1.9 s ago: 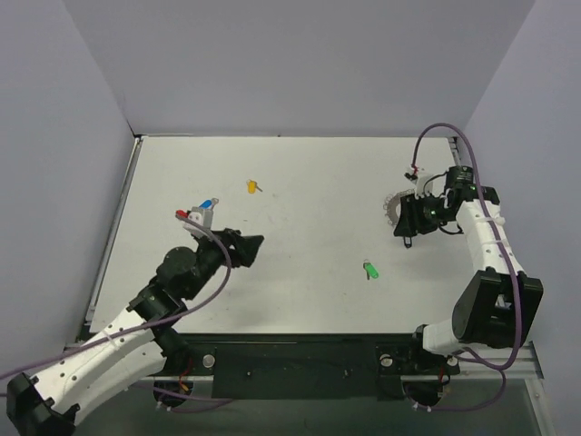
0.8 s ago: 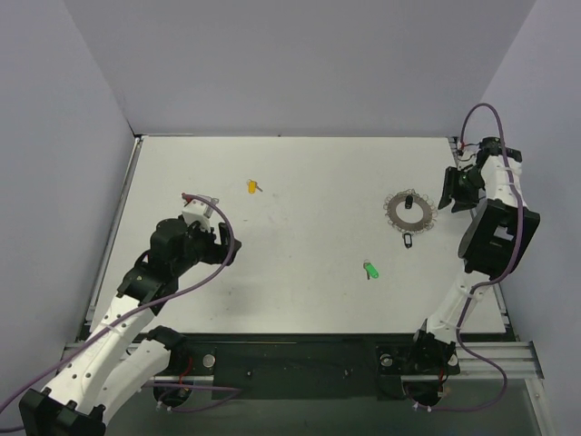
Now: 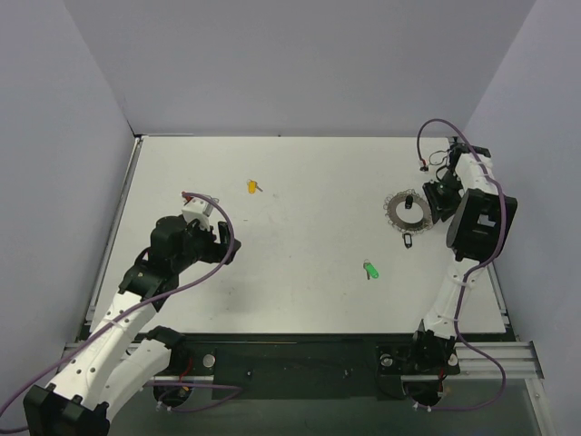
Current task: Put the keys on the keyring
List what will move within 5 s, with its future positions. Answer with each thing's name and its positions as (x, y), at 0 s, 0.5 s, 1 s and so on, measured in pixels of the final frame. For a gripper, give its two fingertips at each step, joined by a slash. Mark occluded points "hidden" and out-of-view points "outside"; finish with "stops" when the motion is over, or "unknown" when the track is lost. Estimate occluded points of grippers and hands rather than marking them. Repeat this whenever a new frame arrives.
large metal keyring disc: (409, 212) (409, 212) (409, 212) (409, 208) (414, 200) (429, 190) (411, 182) (351, 203) (314, 247) (288, 269) (278, 267)
robot's left gripper: (216, 237)/(239, 243) (215, 238)/(239, 244) (215, 238)/(239, 244) (216, 238)/(239, 244) (216, 237)/(239, 243) (218, 234)/(240, 241) (222, 234)/(243, 243) (234, 234)/(250, 248) (255, 248)/(268, 265) (241, 259)/(256, 265) (242, 269)/(259, 271)
robot's right gripper: (436, 223)/(443, 222) (435, 222)/(441, 220) (433, 220)/(437, 218) (434, 219)/(436, 218) (436, 192)/(439, 192) (431, 173)/(434, 173) (412, 162)/(414, 162) (360, 189)/(362, 188) (321, 244)/(321, 242) (302, 259)/(303, 257) (295, 265)/(296, 263)

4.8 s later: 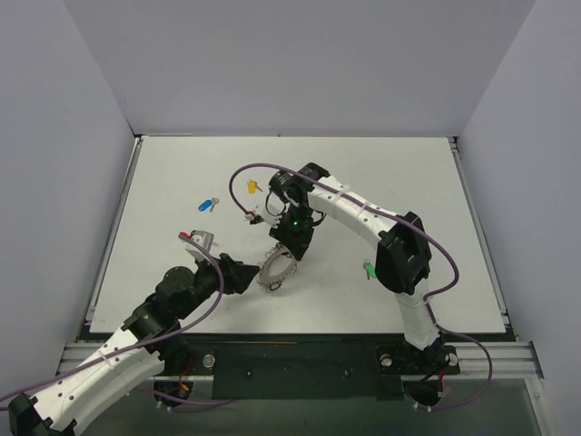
robot's left gripper: (242, 264)/(258, 267) (244, 272)/(260, 275) (249, 279)/(267, 284) (283, 263)/(300, 275) (296, 278)/(308, 282) (298, 278)/(308, 282) (283, 279)/(295, 283) (276, 280)/(287, 282) (292, 282)/(299, 284) (289, 285)/(295, 287) (289, 286)/(294, 288)
robot's right gripper: (299, 260)/(299, 258) (296, 267)/(297, 265) (299, 269)/(301, 264) (341, 270)/(346, 258) (348, 252)/(355, 243) (348, 251)/(354, 242) (345, 257)/(351, 247) (332, 271)/(337, 261) stops

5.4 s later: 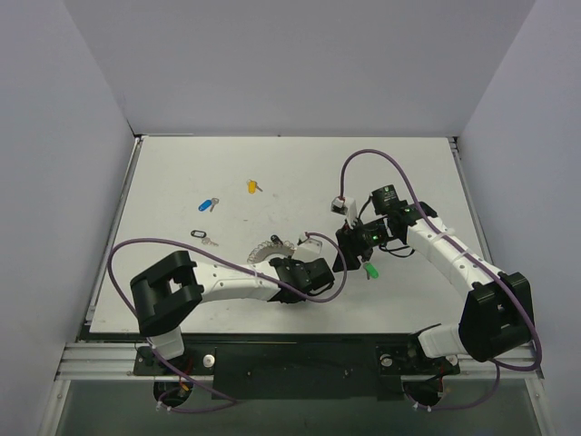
robot's left gripper: (287, 286)/(293, 288) (286, 286)/(290, 287) (287, 286)/(287, 286) (289, 282)/(289, 282) (279, 277)/(279, 277) (284, 278)/(284, 278) (277, 285)/(282, 285) (245, 277)/(261, 277) (238, 279)/(254, 277) stops
robot's right gripper: (333, 269)/(339, 260) (333, 269)/(339, 260) (333, 269)/(339, 260) (333, 269)/(339, 260) (333, 271)/(337, 261) (332, 273)/(336, 263) (330, 276)/(333, 266) (306, 286)/(312, 276) (285, 274)/(294, 270) (288, 278)/(298, 274) (287, 278)/(295, 275)

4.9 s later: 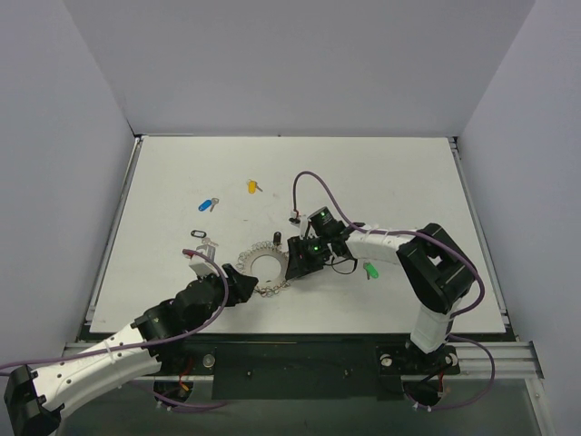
large metal keyring disc: (266, 269) (266, 269) (266, 269) (273, 270) (295, 267) (304, 266) (312, 270) (315, 272) (316, 277) (312, 279) (308, 268)
robot's left gripper: (240, 281)/(256, 279) (241, 281)/(257, 279) (241, 282)/(257, 280) (245, 279)/(260, 279) (262, 270)/(275, 279) (282, 262)/(290, 275) (295, 252)/(301, 262) (305, 253)/(309, 260) (311, 257)/(312, 259) (312, 258)/(312, 258) (303, 251)/(303, 251)
robot's right gripper: (287, 278)/(296, 275) (287, 280)/(294, 278) (290, 280)/(292, 279) (297, 277)/(299, 277) (312, 259)/(312, 257) (319, 256)/(318, 253) (318, 253)/(317, 250) (316, 258)/(315, 255) (315, 258)/(314, 256) (316, 259)/(315, 255) (314, 261)/(314, 250)

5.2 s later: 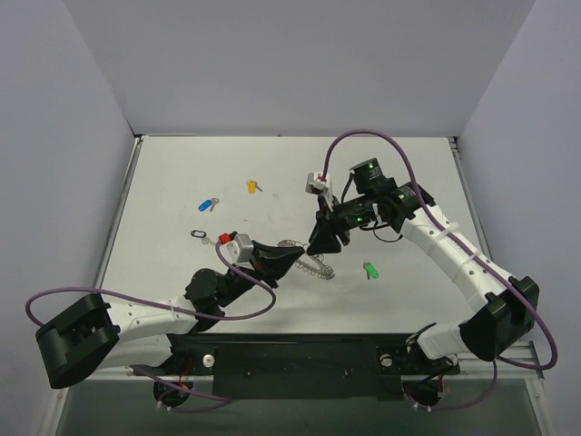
large metal keyring disc: (307, 260) (305, 264) (303, 269) (306, 275) (309, 278) (309, 277) (320, 280) (326, 283) stops
robot's left gripper: (303, 249)/(303, 249) (304, 250)/(304, 250) (303, 252)/(303, 252) (306, 257)/(306, 257) (307, 258)/(307, 258) (303, 255)/(306, 259) (287, 257)/(295, 269) (302, 259)/(309, 272) (319, 263)/(323, 271) (324, 266)/(326, 271) (326, 267)/(327, 270)
robot's right gripper: (308, 252)/(309, 242) (305, 251)/(305, 246) (309, 258)/(307, 252) (312, 264)/(310, 260) (312, 263)/(311, 260) (315, 261)/(315, 259) (326, 267)/(325, 265) (332, 272)/(331, 269) stops

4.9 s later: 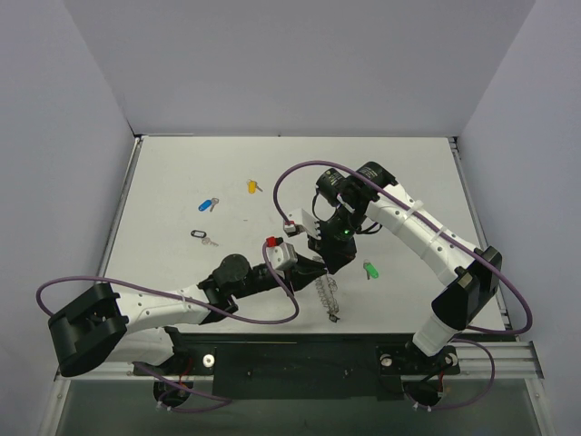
large metal keyring disc: (325, 287) (327, 289) (321, 285) (308, 287) (308, 289) (295, 296) (303, 300) (303, 297) (293, 271) (288, 263) (290, 268)
robot's left gripper: (326, 266)/(327, 270) (326, 268)/(327, 270) (323, 270)/(323, 270) (309, 264)/(309, 264) (311, 268)/(311, 268) (298, 275)/(298, 275) (302, 281)/(302, 281) (305, 274)/(305, 274) (292, 247)/(292, 247) (287, 241)/(287, 241) (295, 244)/(295, 244)
robot's right gripper: (331, 273)/(331, 271) (331, 273)/(331, 271) (330, 276)/(329, 268) (326, 274)/(321, 257) (318, 269)/(315, 257) (338, 285)/(329, 268) (344, 289)/(334, 271) (342, 290)/(332, 271) (340, 286)/(332, 270) (335, 277)/(329, 265) (328, 263)/(325, 257)

